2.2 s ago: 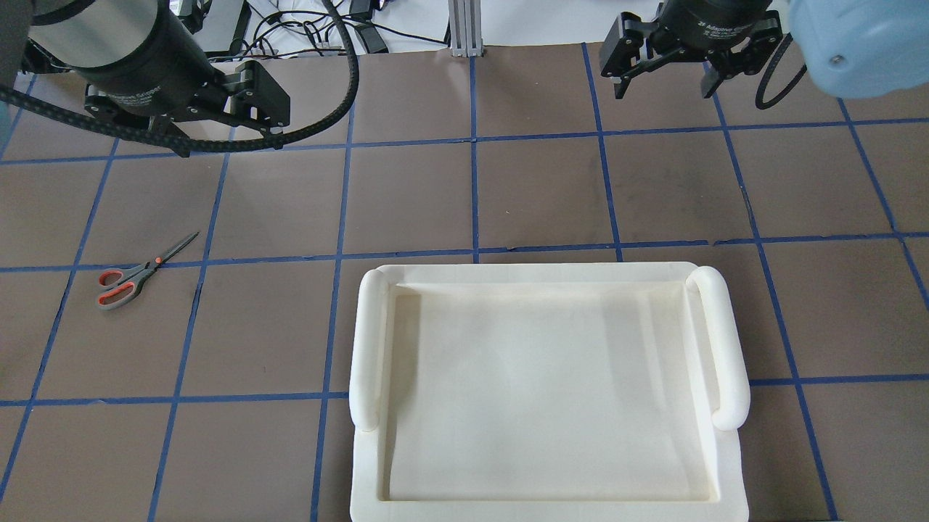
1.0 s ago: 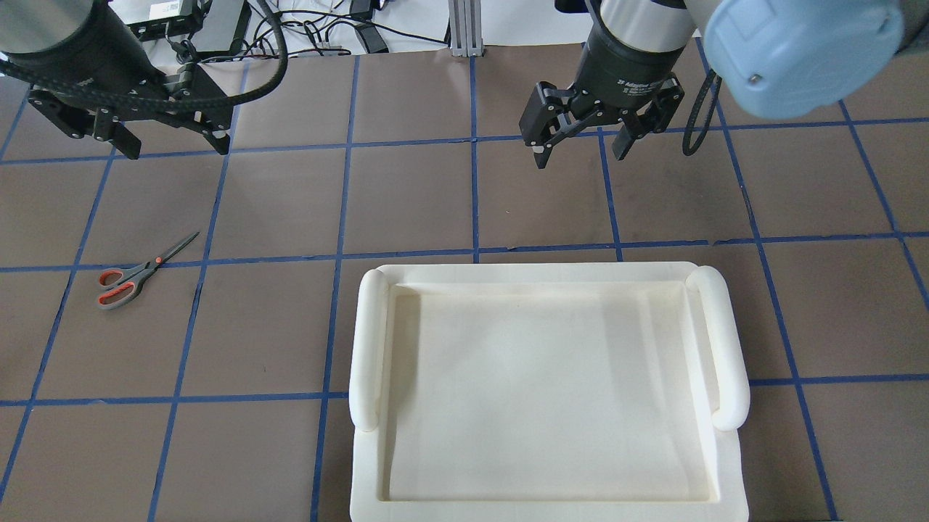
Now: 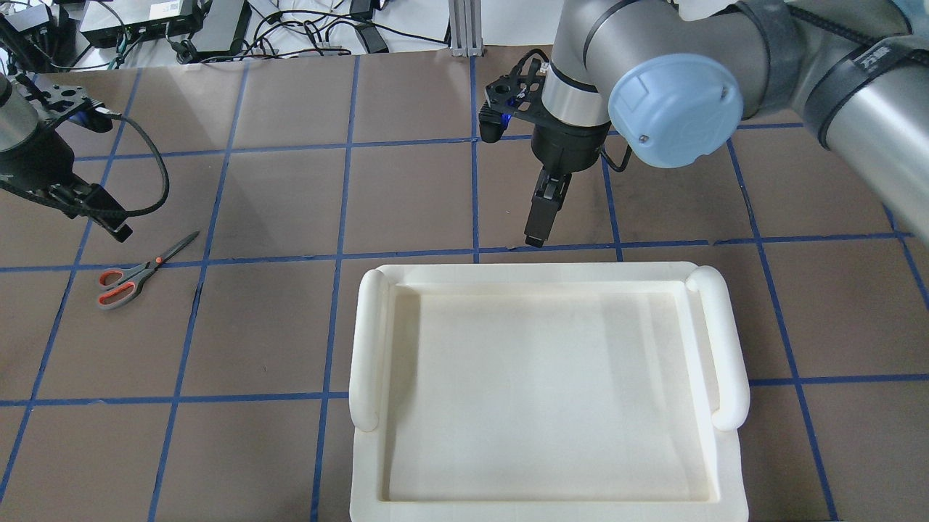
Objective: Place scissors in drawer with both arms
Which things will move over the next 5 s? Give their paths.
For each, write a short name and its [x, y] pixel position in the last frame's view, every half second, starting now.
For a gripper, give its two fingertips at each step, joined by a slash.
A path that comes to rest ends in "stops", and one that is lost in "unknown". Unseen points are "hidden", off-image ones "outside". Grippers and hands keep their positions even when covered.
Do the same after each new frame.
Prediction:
scissors with orange and grey handles: [141, 274] [141, 274] [141, 274] [141, 274] [141, 274] [141, 273] [138, 268] [132, 258] [126, 249] [131, 235] [142, 221]
wooden drawer with white handle: hidden hidden hidden hidden hidden hidden hidden hidden [523, 344] [520, 321] [518, 305]
robot's left gripper: [80, 215]/[127, 236] [91, 233]/[127, 254] [112, 245]/[140, 266] [127, 254]/[154, 280] [131, 258]/[157, 283] [135, 258]/[154, 280] [142, 265]/[152, 277] [142, 265]/[150, 275] [134, 247]/[142, 258] [137, 228]/[145, 239] [149, 214]/[156, 226]
robot's right gripper: [535, 242]/[551, 195] [537, 258]/[533, 212] [524, 270]/[513, 226] [528, 277]/[516, 235] [526, 285]/[519, 244] [527, 291]/[521, 254] [529, 292]/[524, 266] [535, 282]/[530, 261] [530, 264]/[527, 249] [524, 237]/[520, 223] [521, 221]/[518, 207]

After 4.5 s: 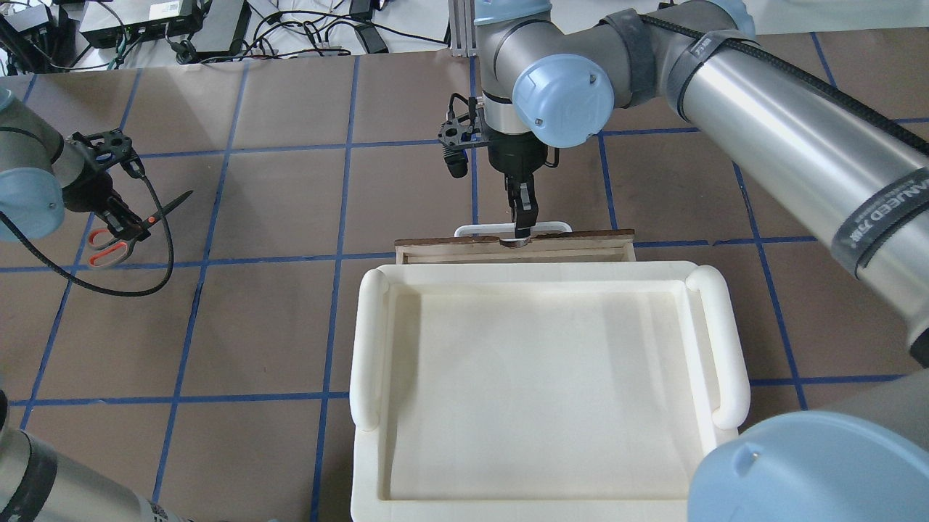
scissors with orange and grey handles: [132, 233] [143, 220] [152, 202] [162, 181] [188, 164] [215, 162] [273, 174] [341, 189] [410, 211] [453, 229] [475, 238]
wooden drawer with white handle: [520, 319] [518, 303] [518, 287] [518, 272] [517, 262] stops
robot's left gripper: [138, 226]/[146, 238] [150, 212]/[157, 224] [161, 197]/[167, 210] [171, 172]/[178, 186] [195, 155]/[202, 169] [228, 158]/[234, 173] [270, 165]/[276, 180] [327, 179]/[332, 195] [414, 203]/[418, 221] [465, 226]/[469, 245] [478, 234]/[481, 252]
robot's right gripper: [524, 235]/[521, 221] [521, 220]/[518, 206] [520, 201]/[517, 187] [520, 190]/[518, 177] [518, 182]/[516, 169] [519, 180]/[517, 167] [526, 160]/[525, 128] [577, 115]/[593, 60] [601, 137]/[653, 90] [599, 141]/[677, 120] [612, 145]/[696, 141]

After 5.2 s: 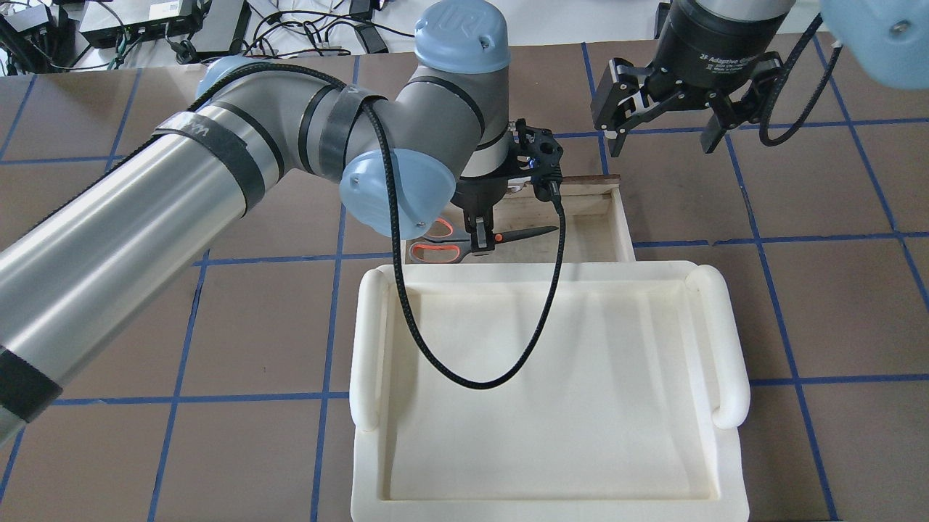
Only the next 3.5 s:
robot's left gripper: [479, 236]/[482, 254] [482, 238]/[484, 256] [485, 239]/[488, 260] [483, 217]/[489, 249] [393, 168]/[408, 208] [258, 140]/[303, 174] [181, 137]/[252, 152] [161, 170]/[242, 163]

